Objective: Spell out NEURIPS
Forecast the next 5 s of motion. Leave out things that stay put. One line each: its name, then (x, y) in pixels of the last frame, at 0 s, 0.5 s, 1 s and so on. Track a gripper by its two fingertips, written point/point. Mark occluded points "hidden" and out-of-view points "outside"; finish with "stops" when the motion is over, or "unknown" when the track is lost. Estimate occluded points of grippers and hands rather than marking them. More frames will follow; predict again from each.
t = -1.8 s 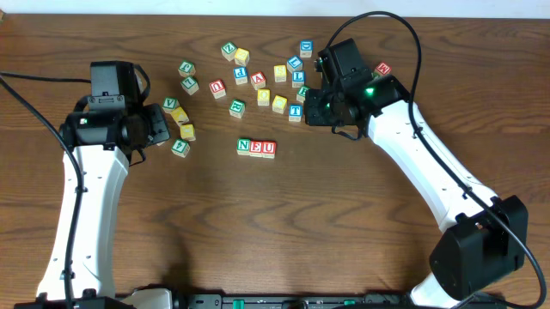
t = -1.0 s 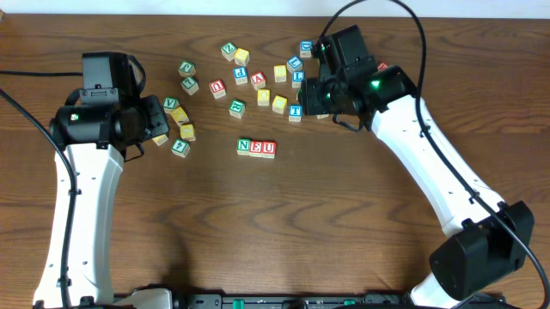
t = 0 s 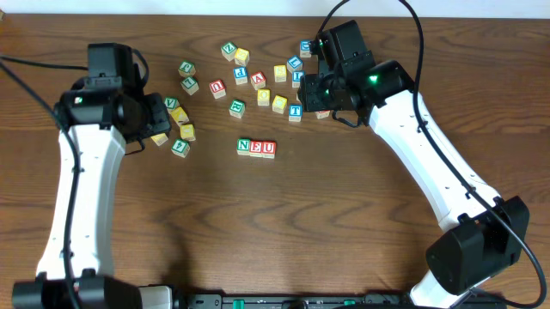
robot's left gripper: (145, 121)/(164, 116) (156, 121)/(178, 117) (153, 122)/(182, 117) (152, 122)/(182, 117) (152, 122)/(182, 117) (152, 122)/(182, 117) (153, 122)/(182, 117) (152, 122)/(182, 117) (152, 121)/(182, 117) (152, 115)/(182, 110) (152, 109)/(182, 105)
robot's right gripper: (300, 95)/(319, 93) (299, 95)/(320, 93) (295, 95)/(328, 91) (293, 94)/(333, 90) (297, 97)/(337, 93) (299, 98)/(339, 95) (304, 96)/(344, 93) (306, 95)/(346, 93) (317, 82)/(356, 84) (309, 77)/(345, 78) (288, 66)/(322, 64)

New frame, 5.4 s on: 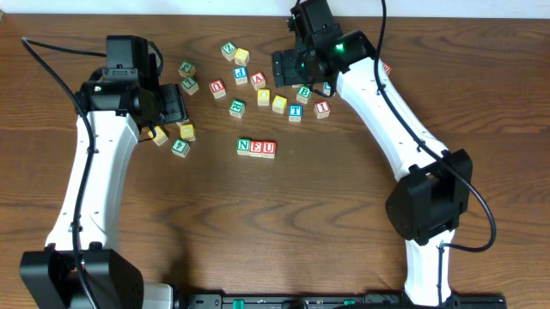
robot's left gripper: (154, 109)/(183, 104) (135, 107)/(165, 101) (119, 112)/(148, 104) stops
robot's right gripper: (275, 72)/(309, 69) (229, 91)/(258, 80) (226, 107)/(250, 90) (225, 114)/(246, 96) (229, 111)/(240, 101) (233, 110)/(243, 102) (236, 111)/(245, 104) (229, 99)/(244, 89) (230, 109)/(246, 96) (233, 111)/(245, 100) (236, 110)/(243, 104)

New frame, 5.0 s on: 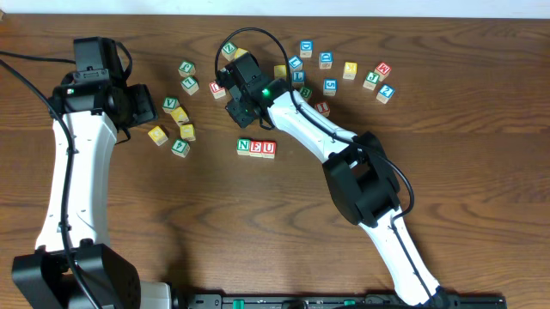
green R block: hidden hidden hidden (308, 133) (308, 139) (308, 149) (309, 150) (310, 152) (307, 156) (304, 160) (302, 163)
robot's right gripper: (236, 110)/(243, 104) (238, 110)/(243, 106) (250, 103)/(256, 98) (293, 117)/(299, 113) (306, 144)/(312, 141) (305, 150)/(312, 147) (304, 158)/(318, 152) (309, 136)/(318, 133) (320, 138)/(323, 138) (301, 146)/(305, 144) (293, 155)/(296, 153)

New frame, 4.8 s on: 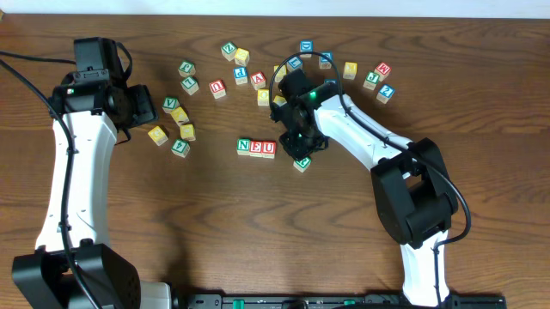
green R block: (302, 163) hidden hidden hidden hidden hidden (295, 147) stops
robot's right gripper: (294, 154)/(298, 151) (292, 151)/(295, 149) (288, 170)/(291, 168) (307, 180)/(309, 179) (303, 166)/(306, 164) (299, 158)/(301, 157) (309, 152)/(310, 151) (310, 134)/(313, 133) (302, 133)/(305, 132) (299, 131)/(301, 130) (298, 137)/(299, 136)

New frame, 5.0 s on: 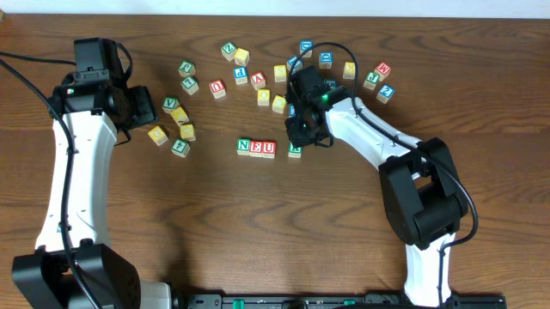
green R block: (295, 149) (296, 154) (294, 155) (289, 157) (289, 157) hidden hidden hidden (283, 151) (282, 151) (277, 153)
robot's right gripper: (298, 137)/(299, 136) (301, 143)/(302, 143) (298, 143)/(301, 143) (287, 146)/(290, 145) (291, 144)/(293, 143) (287, 170)/(289, 170) (291, 167)/(293, 166) (289, 164)/(289, 164) (301, 146)/(301, 146) (296, 150)/(296, 150) (286, 147)/(287, 147)

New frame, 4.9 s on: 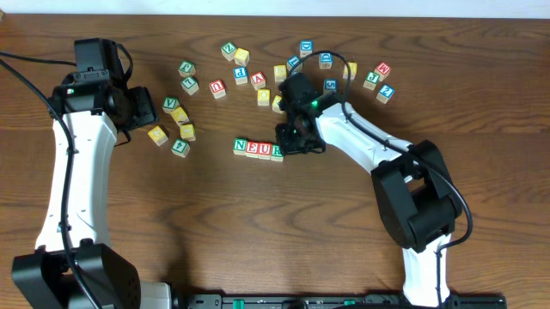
robot's left gripper: (120, 116)/(150, 109) (122, 117)/(152, 109) (152, 121)/(172, 116) (178, 124)/(197, 121) (178, 124)/(197, 121) (202, 133)/(217, 132) (227, 140)/(228, 140) (233, 144)/(234, 144) (233, 150)/(235, 150) (240, 154)/(241, 154) (240, 155)/(241, 155)
robot's right gripper: (287, 148)/(288, 148) (284, 141)/(284, 141) (290, 150)/(290, 150) (287, 156)/(287, 156) (283, 159)/(283, 159) (287, 153)/(289, 153) (292, 150)/(296, 150) stops

